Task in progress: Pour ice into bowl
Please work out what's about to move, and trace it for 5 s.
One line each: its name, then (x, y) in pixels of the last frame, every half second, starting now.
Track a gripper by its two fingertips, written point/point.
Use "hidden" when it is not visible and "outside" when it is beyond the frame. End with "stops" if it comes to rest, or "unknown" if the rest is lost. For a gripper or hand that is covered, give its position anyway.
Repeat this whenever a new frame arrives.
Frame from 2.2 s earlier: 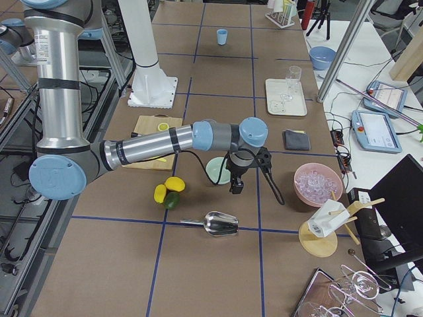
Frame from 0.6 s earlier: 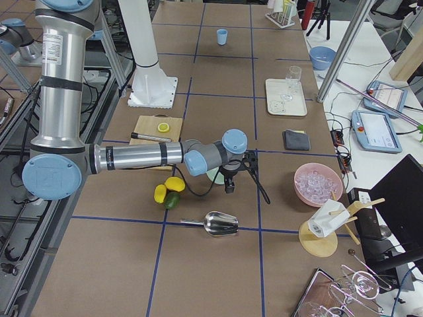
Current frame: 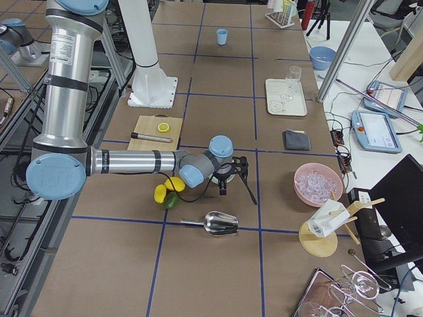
pale green bowl: (221, 170) (220, 170) (226, 146) (230, 119) (229, 99) (227, 78) (224, 79) stops
robot's left gripper: outside outside outside outside (246, 2)/(242, 4) (246, 9)/(241, 11) (243, 20)/(239, 25) (231, 24)/(229, 30) (222, 19)/(219, 22) (221, 16)/(218, 20) (220, 20)/(218, 25)
robot's right gripper: (223, 174)/(223, 190) (220, 180)/(221, 193) (223, 170)/(223, 172) (228, 123)/(228, 124) (224, 86)/(224, 87) (221, 83)/(220, 84) (220, 81)/(218, 86) (232, 74)/(226, 86) (236, 75)/(230, 88) (237, 74)/(231, 87) (239, 73)/(233, 86)

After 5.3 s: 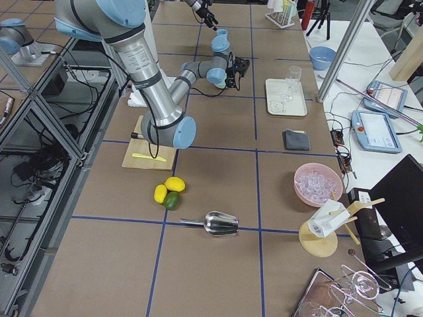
light blue cup: (222, 37) (222, 37) (222, 37) (222, 37) (223, 37) (223, 36) (224, 36) (224, 36) (226, 41) (227, 46) (227, 51)
robot's left gripper: (218, 24)/(216, 30) (218, 28)/(217, 34) (219, 31)/(217, 37) (220, 33)/(218, 40) (222, 33)/(221, 40) (226, 33)/(225, 41) (227, 35)/(226, 41) (228, 37)/(226, 42) (232, 43)/(228, 49) (233, 46)/(229, 54) (234, 52)/(230, 61)

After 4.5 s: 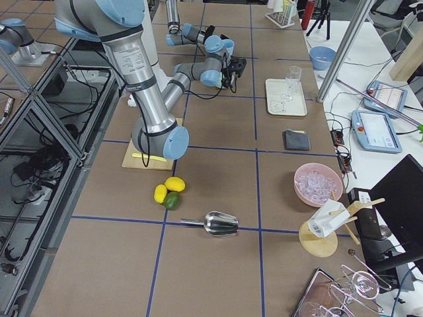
robot's left gripper: (233, 46)/(229, 54) (234, 52)/(230, 61) (233, 53)/(229, 63) (227, 54)/(224, 63) (223, 55)/(221, 63) (228, 55)/(226, 61) (231, 56)/(229, 60) (231, 53)/(229, 59) (231, 50)/(229, 59) (232, 47)/(230, 57) (232, 46)/(230, 56)
robot's right gripper: (237, 71)/(231, 86) (239, 77)/(233, 92) (243, 79)/(236, 93) (245, 81)/(238, 95) (246, 85)/(239, 99) stops

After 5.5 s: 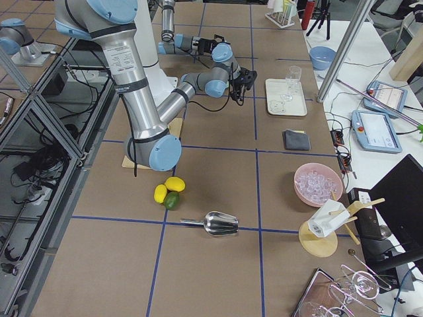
light blue cup: (223, 50) (222, 45) (222, 38) (221, 30) (220, 25) (225, 22) (232, 18) (247, 15) (256, 15) (251, 19) (244, 23)
robot's left gripper: (231, 44)/(229, 55) (230, 43)/(228, 54) (229, 35)/(227, 45) (228, 24)/(226, 34) (227, 21)/(225, 32) (229, 19)/(228, 29) (241, 12)/(240, 23) (260, 7)/(258, 18) (264, 14)/(260, 24) (256, 17)/(253, 24) (251, 15)/(250, 21)
robot's right gripper: (249, 85)/(241, 100) (247, 85)/(240, 99) (246, 83)/(238, 98) (245, 81)/(238, 96) (244, 80)/(237, 95) (244, 81)/(236, 95) (244, 81)/(236, 96) (244, 79)/(236, 94) stops

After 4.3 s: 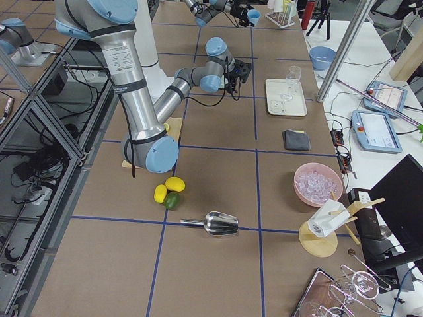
light blue cup: (253, 17) (246, 22) (239, 26) (232, 30) (228, 33) (226, 34) stops
robot's left gripper: (259, 17)/(255, 25) (253, 14)/(251, 20) (243, 24)/(243, 29) (235, 32)/(234, 36) (231, 33)/(230, 38) (230, 34)/(229, 39) (229, 35)/(228, 40) (228, 35)/(226, 42) (225, 29)/(223, 37) (220, 27)/(215, 34) (218, 22)/(211, 29)

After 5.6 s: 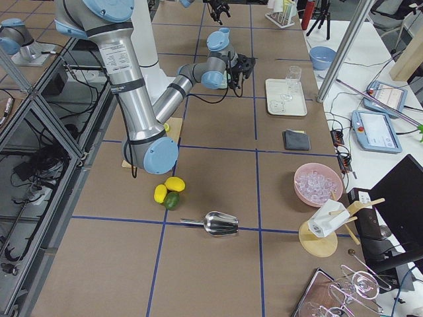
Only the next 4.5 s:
pale green bowl: (223, 80) hidden hidden hidden (223, 80) (224, 80) (224, 80) (226, 81) (229, 86) (232, 91)
robot's left gripper: (229, 17)/(222, 24) (242, 11)/(235, 19) (249, 9)/(244, 16) (247, 8)/(243, 14) stops
robot's right gripper: (246, 71)/(239, 87) (249, 72)/(243, 89) (255, 82)/(250, 98) (248, 84)/(244, 100) (229, 76)/(225, 90) (222, 76)/(218, 89) (223, 80)/(219, 91) (221, 85)/(220, 88) (223, 82)/(223, 82) (228, 109)/(228, 110)

